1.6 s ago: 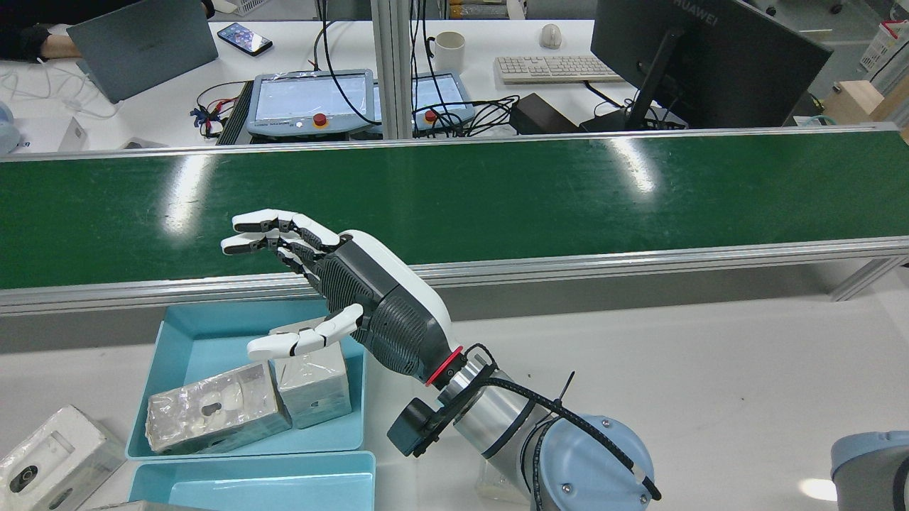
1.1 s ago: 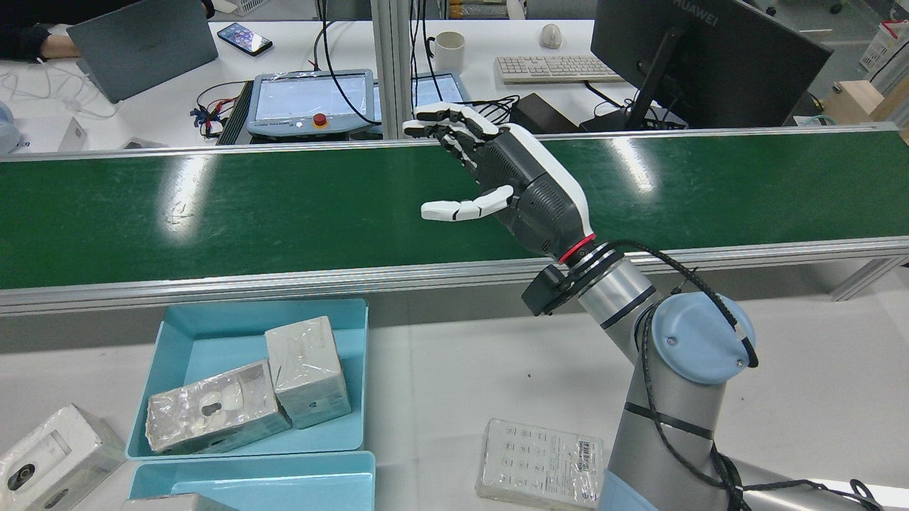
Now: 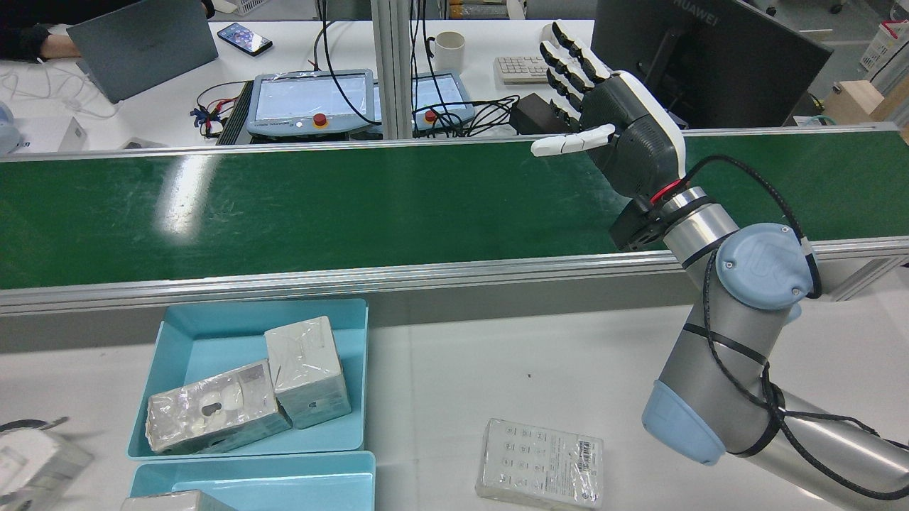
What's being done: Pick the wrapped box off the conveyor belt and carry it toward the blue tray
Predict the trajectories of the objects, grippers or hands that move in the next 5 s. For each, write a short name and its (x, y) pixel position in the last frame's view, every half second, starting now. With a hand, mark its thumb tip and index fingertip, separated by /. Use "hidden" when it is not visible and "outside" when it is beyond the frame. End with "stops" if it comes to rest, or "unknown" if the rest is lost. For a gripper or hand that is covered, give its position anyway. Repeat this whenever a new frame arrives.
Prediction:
plastic-wrapped white box: (21, 478) (12, 352) (4, 226) (4, 172) (11, 170) (28, 167) (46, 165) (66, 164) (89, 163) (109, 161) (131, 160)
plastic-wrapped white box: (308, 372) (308, 372) (308, 372) (308, 372) (308, 372) (308, 372) (313, 360) (318, 349) (320, 347) (240, 407) (92, 510)
black and white robot hand: (533, 149)/(554, 24) (548, 147)/(562, 25) (563, 146)/(569, 26) (571, 139)/(574, 28) (576, 131)/(577, 31) (586, 134)/(581, 39) (611, 107)/(610, 19) (619, 90)/(621, 7) (590, 111)/(587, 31) (571, 131)/(565, 54) (564, 134)/(557, 55)

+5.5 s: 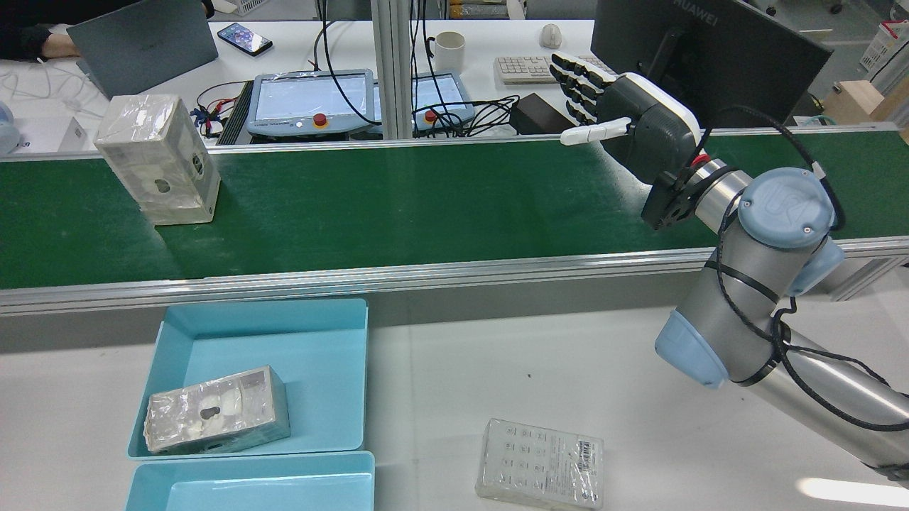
plastic-wrapped white box: (158, 159) (173, 158) (203, 156) (217, 156) (252, 155) (275, 153) (297, 152) (315, 152) (334, 151) (359, 150) (379, 150)
black and white robot hand: (561, 138)/(552, 55) (560, 138)/(551, 55) (575, 129)/(569, 44) (577, 128)/(574, 41) (579, 135)/(577, 50) (575, 138)/(573, 55) (574, 140)/(572, 58) (572, 141)/(571, 60) (571, 140)/(569, 59) stops

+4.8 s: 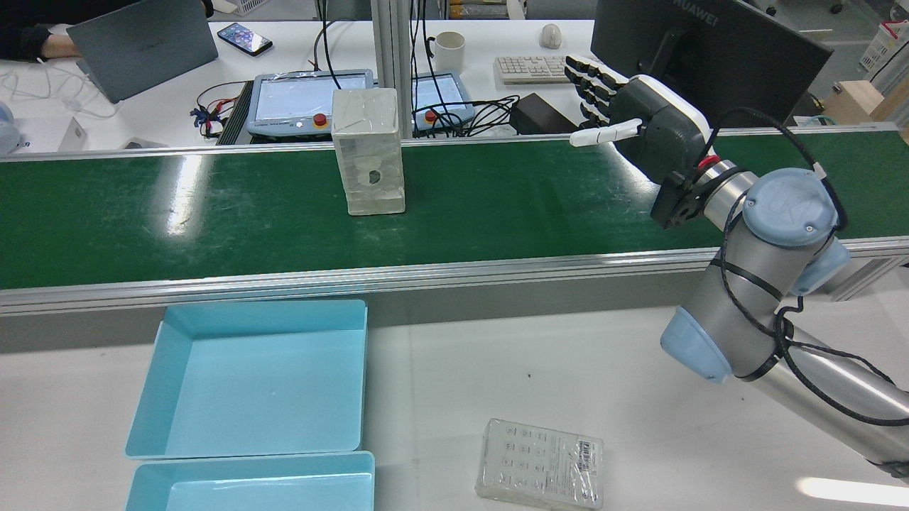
plastic-wrapped white box: (368, 150) (400, 149) (426, 148) (438, 147) (462, 147) (487, 146) (499, 151) (487, 152) (432, 186) (372, 242) (331, 281)
black and white robot hand: (571, 139)/(567, 57) (558, 150)/(555, 69) (533, 159)/(533, 78) (522, 160)/(522, 81) (502, 163)/(504, 85) (489, 167)/(495, 96) (489, 166)/(492, 103) (484, 148)/(478, 97) (439, 172)/(425, 117) (371, 235)/(361, 168) (323, 289)/(321, 207)

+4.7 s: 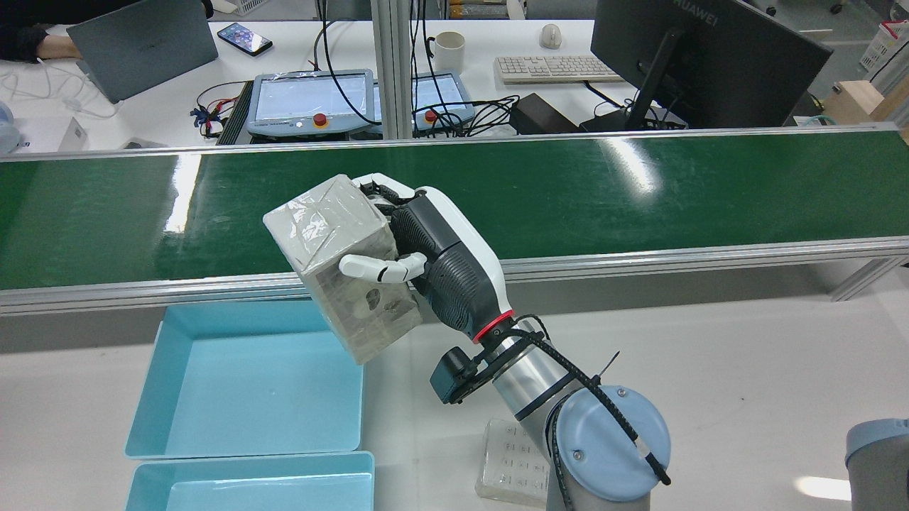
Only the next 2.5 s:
plastic-wrapped white box: (345, 267) (319, 293) (293, 319) (299, 338) (306, 358) (312, 377)
black and white robot hand: (341, 264)/(332, 190) (308, 309)/(313, 220) (276, 353)/(293, 250) (328, 306)/(347, 178) (381, 259)/(401, 105) (435, 211)/(456, 32)

